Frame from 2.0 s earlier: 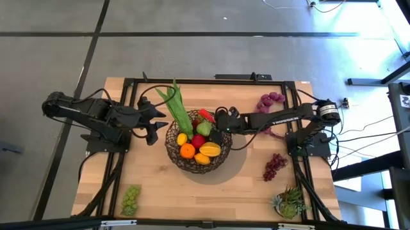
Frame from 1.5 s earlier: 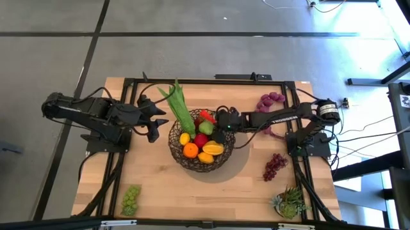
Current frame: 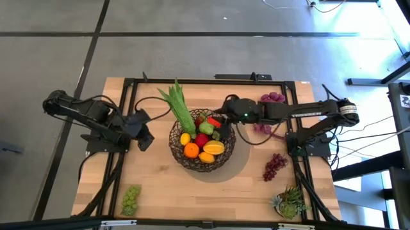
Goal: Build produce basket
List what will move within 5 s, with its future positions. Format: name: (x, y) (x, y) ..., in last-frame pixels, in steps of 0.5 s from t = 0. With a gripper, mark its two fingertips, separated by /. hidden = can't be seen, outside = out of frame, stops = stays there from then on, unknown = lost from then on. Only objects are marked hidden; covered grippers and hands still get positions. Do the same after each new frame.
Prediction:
green grape bunch: (130, 201) (130, 201) hidden hidden hidden hidden hidden hidden hidden hidden (161, 141)
robot's left gripper: (152, 134)/(155, 138) (140, 159)/(145, 162) (133, 186)/(139, 189) (131, 196)/(137, 199) (128, 190)/(134, 194) (131, 192)/(136, 196) (132, 187)/(135, 191) (139, 185)/(139, 185) (142, 169)/(142, 169) (151, 146)/(151, 146) (168, 139)/(168, 139)
robot's right gripper: (212, 117)/(214, 112) (218, 117)/(219, 111) (224, 126)/(223, 118) (224, 124)/(223, 117) (224, 120)/(223, 113) (224, 120)/(223, 113) (224, 120)/(223, 113) (224, 120)/(223, 113) (224, 120)/(223, 113) (224, 120)/(223, 113) (227, 125)/(226, 119)

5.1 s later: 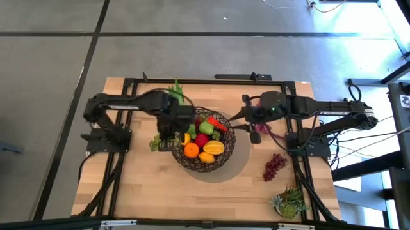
green grape bunch: (161, 141) (170, 139) (177, 140) (181, 136) (183, 136) stops
robot's left gripper: (170, 139)/(170, 139) (180, 142)/(180, 142) (184, 140)/(184, 140) (191, 133)/(191, 133) (192, 132)/(192, 132) (192, 132)/(192, 135) (189, 131)/(190, 135) (189, 131)/(190, 135) (190, 122)/(191, 126) (192, 111)/(193, 116) (191, 107)/(193, 112)
robot's right gripper: (230, 127)/(229, 121) (237, 126)/(236, 120) (238, 127)/(237, 121) (238, 127)/(237, 121) (238, 127)/(237, 121) (238, 127)/(237, 121) (238, 127)/(237, 121) (239, 128)/(237, 121) (243, 126)/(242, 120) (268, 147)/(267, 141) (273, 161)/(272, 155)

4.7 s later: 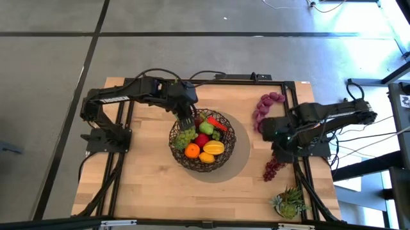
red grape bunch: (275, 167) (275, 167) (275, 167) (274, 165) (272, 163) (266, 163) (263, 159) (255, 145) (237, 124) (213, 118) (207, 120)
robot's right gripper: (273, 155)/(272, 150) (275, 164)/(274, 159) (276, 167)/(274, 162) (277, 168)/(275, 163) (274, 166)/(273, 161) (268, 164)/(268, 164) (263, 163)/(263, 163) (257, 145)/(257, 145) (237, 120)/(237, 120) (212, 112)/(212, 112) (207, 116)/(207, 116)

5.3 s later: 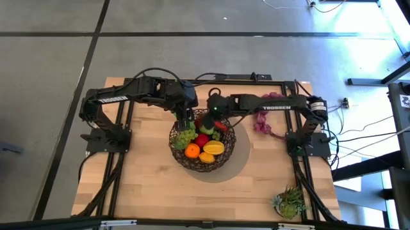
robot's right gripper: (209, 113)/(209, 113) (209, 114)/(210, 113) (208, 114)/(212, 111) (217, 109)/(221, 105) (256, 115)/(261, 110) (266, 125)/(272, 122) (274, 136)/(278, 132) (276, 141)/(279, 136) (268, 135)/(272, 131) (268, 136)/(272, 132) (269, 132)/(269, 132)

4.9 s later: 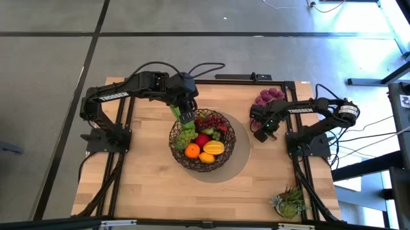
string of purple onions: (265, 109) (261, 102) (258, 94) (250, 97) (236, 115) (223, 137) (212, 156) (206, 161) stops
robot's left gripper: (193, 101)/(194, 105) (193, 101)/(194, 105) (193, 101)/(194, 105) (193, 101)/(194, 106) (193, 101)/(194, 106) (186, 95)/(187, 100) (186, 100)/(187, 105) (186, 104)/(187, 109) (186, 115)/(187, 120) (190, 131)/(189, 136) (189, 142)/(187, 147)
robot's right gripper: (269, 133)/(270, 133) (266, 128)/(266, 127) (267, 116)/(267, 116) (257, 111)/(257, 111) (252, 122)/(252, 122) (247, 138)/(247, 138) (233, 150)/(233, 150) (226, 156)/(226, 156) (223, 153)/(223, 153) stops

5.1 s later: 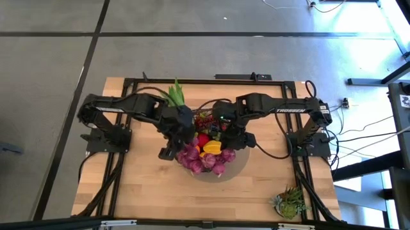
string of purple onions: (204, 158) (205, 162) (205, 163) (207, 157) (209, 143) (208, 128) (210, 114) (208, 114) (209, 112) (211, 109) (211, 109)
robot's left gripper: (189, 144)/(187, 149) (193, 158)/(190, 163) (195, 159)/(192, 164) (195, 156)/(192, 160) (186, 143)/(183, 148) (180, 133)/(177, 139) (179, 129)/(176, 135) (193, 116)/(191, 122) (197, 110)/(196, 116) (204, 106)/(203, 112) (205, 104)/(204, 110)
robot's right gripper: (223, 150)/(223, 150) (222, 149)/(222, 149) (224, 149)/(224, 149) (225, 147)/(225, 147) (228, 142)/(228, 142) (228, 136)/(227, 136) (223, 130)/(223, 130) (222, 130)/(222, 130) (222, 128)/(222, 128) stops

